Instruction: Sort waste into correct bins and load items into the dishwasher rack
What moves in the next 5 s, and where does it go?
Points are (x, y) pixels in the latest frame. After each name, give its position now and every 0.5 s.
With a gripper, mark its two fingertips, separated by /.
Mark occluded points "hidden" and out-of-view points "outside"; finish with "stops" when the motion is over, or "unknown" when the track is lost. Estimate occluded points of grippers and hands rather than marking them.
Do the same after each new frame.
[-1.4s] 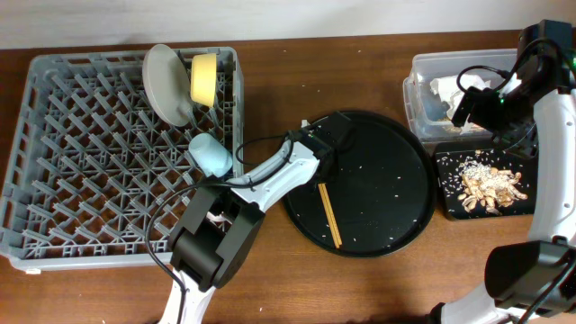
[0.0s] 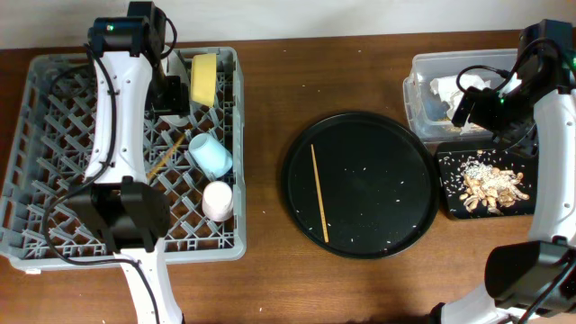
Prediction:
wooden chopstick: (162, 161) hidden (173, 171) hidden hidden (173, 171) hidden hidden hidden hidden (173, 171)
wooden chopstick: (320, 193) (320, 193) (316, 193) (242, 182) (191, 180) (188, 186) stops
robot's left gripper: (142, 119)/(181, 116) (265, 119)/(300, 132) (307, 173)/(320, 175) (297, 148)/(297, 148) (153, 136)/(179, 135) (212, 121)/(256, 126) (232, 117)/(276, 125) (232, 117)/(276, 125) (233, 117)/(277, 125) (230, 115)/(275, 123) (125, 156)/(180, 160)
robot's right gripper: (453, 122)/(498, 144) (452, 122)/(498, 145) (452, 122)/(498, 145) (452, 122)/(498, 145) (451, 121)/(496, 143) (443, 123)/(484, 142) (448, 190)/(509, 196) (415, 171)/(466, 164) (399, 196)/(443, 190) stops

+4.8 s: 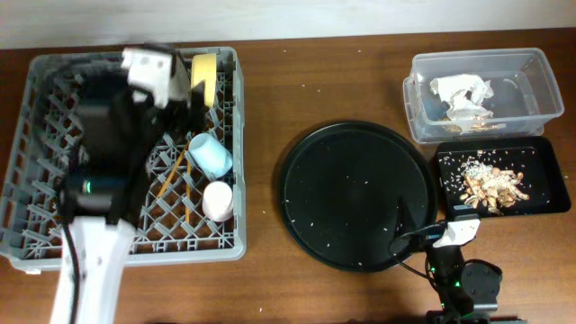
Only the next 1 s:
robot's left gripper: (146, 75)/(201, 85) (139, 199)/(190, 201) (143, 205)/(194, 207)

